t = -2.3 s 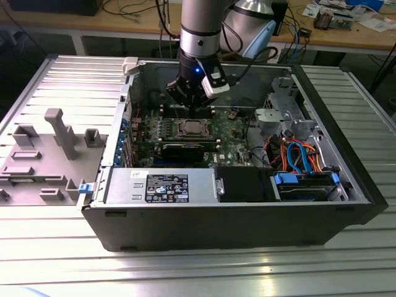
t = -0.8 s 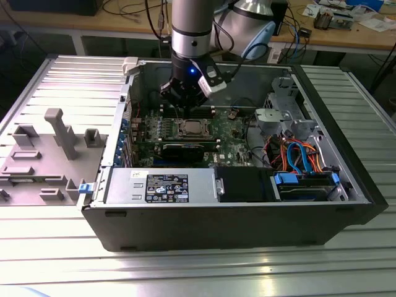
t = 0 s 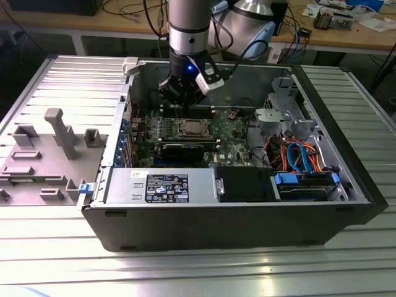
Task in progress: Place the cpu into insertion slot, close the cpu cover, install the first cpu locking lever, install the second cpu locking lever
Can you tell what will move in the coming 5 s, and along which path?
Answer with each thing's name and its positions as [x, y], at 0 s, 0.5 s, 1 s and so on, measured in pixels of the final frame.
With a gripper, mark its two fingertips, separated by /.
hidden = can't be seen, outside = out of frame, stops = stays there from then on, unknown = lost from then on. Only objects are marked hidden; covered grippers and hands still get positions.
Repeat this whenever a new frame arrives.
gripper: [185, 115]/[185, 115] [182, 115]/[182, 115] [181, 115]/[181, 115] [178, 114]/[178, 114] [173, 114]/[173, 114] [168, 113]/[168, 113] [167, 112]/[167, 112] [167, 111]/[167, 111] [167, 107]/[167, 107] [168, 106]/[168, 106] [174, 106]/[174, 106]

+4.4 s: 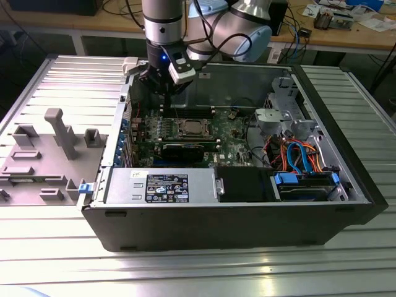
metal CPU locking lever: [177, 113] [182, 113] [186, 114] [191, 114] stops
gripper: [168, 106]/[168, 106] [173, 106]/[173, 106] [179, 106]/[179, 106] [187, 106]/[186, 106] [187, 106]/[187, 106] [189, 107]/[188, 107] [190, 109]/[189, 109] [190, 109]/[190, 109] [191, 109]/[191, 109] [193, 110]/[193, 110] [194, 112]/[194, 112]

